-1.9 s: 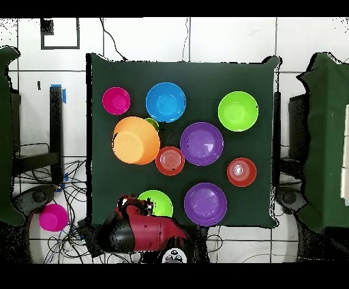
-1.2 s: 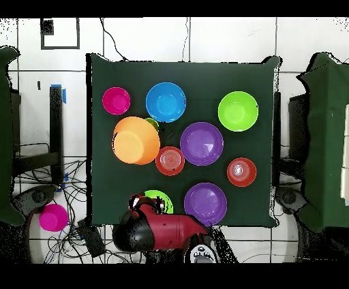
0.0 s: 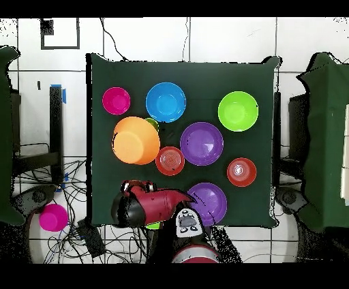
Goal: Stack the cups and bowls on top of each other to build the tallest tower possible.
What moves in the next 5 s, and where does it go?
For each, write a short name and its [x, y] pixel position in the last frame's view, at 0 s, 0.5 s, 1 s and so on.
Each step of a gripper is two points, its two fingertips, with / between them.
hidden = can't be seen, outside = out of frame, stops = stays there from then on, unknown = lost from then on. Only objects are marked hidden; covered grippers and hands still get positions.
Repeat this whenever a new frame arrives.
gripper: [136, 179]/[146, 179] [132, 167]/[142, 168] [131, 154]/[142, 155] [130, 147]/[141, 148] [127, 140]/[138, 140] [124, 138]/[135, 137] [123, 134]/[134, 133] [127, 123]/[138, 122] [132, 115]/[144, 114] [134, 117]/[146, 116] [137, 124]/[148, 122]

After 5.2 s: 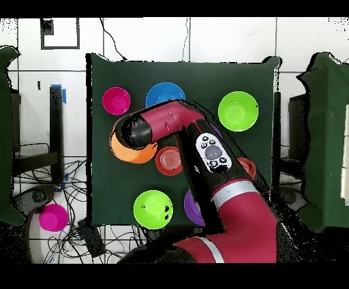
orange bowl: [134, 139] [134, 140] [133, 146] [133, 152] [132, 154] [131, 154] [131, 154] [131, 153] stops
gripper: [136, 125]/[147, 123] [136, 126]/[147, 123] [141, 131]/[151, 129] [149, 142]/[159, 140] [153, 151]/[163, 149] [153, 157]/[163, 155] [154, 162]/[164, 161] [150, 166]/[160, 164] [143, 161]/[153, 159] [139, 155]/[150, 153] [142, 152]/[153, 151]

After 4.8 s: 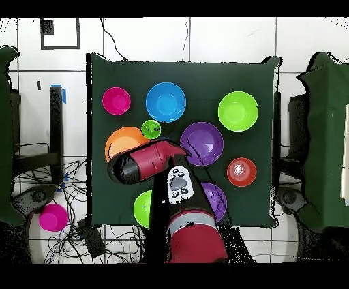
orange bowl: [129, 151] [129, 151] [125, 156] [122, 160] stops
gripper: [141, 154]/[151, 152] [142, 150]/[152, 148] [131, 159]/[141, 156] [123, 182]/[133, 178] [126, 206]/[135, 203] [135, 215]/[145, 212] [141, 222]/[150, 220] [140, 225]/[150, 223] [136, 221]/[146, 219] [146, 213]/[156, 210] [159, 206]/[168, 203]

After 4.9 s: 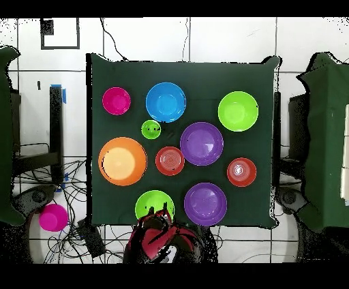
lime green bowl: [155, 210] [156, 209] [161, 208] [165, 208] stops
gripper: [155, 207]/[165, 203] [171, 205]/[180, 202] [180, 211]/[189, 207] [182, 214]/[190, 211] [183, 215]/[192, 211] [178, 210]/[188, 206] [156, 199]/[167, 195] [154, 190]/[165, 186] [176, 195]/[187, 190] [193, 198]/[204, 195] [204, 206]/[214, 203]

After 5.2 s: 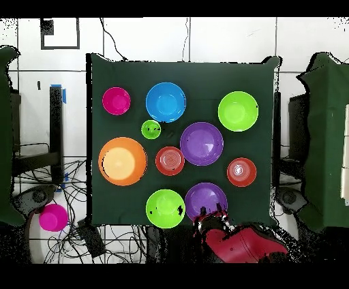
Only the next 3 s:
gripper: [206, 207]/[217, 204] [219, 218]/[229, 214] [229, 235]/[240, 233] [227, 247]/[237, 249] [221, 248]/[231, 249] [221, 251]/[232, 251] [211, 247]/[221, 243]

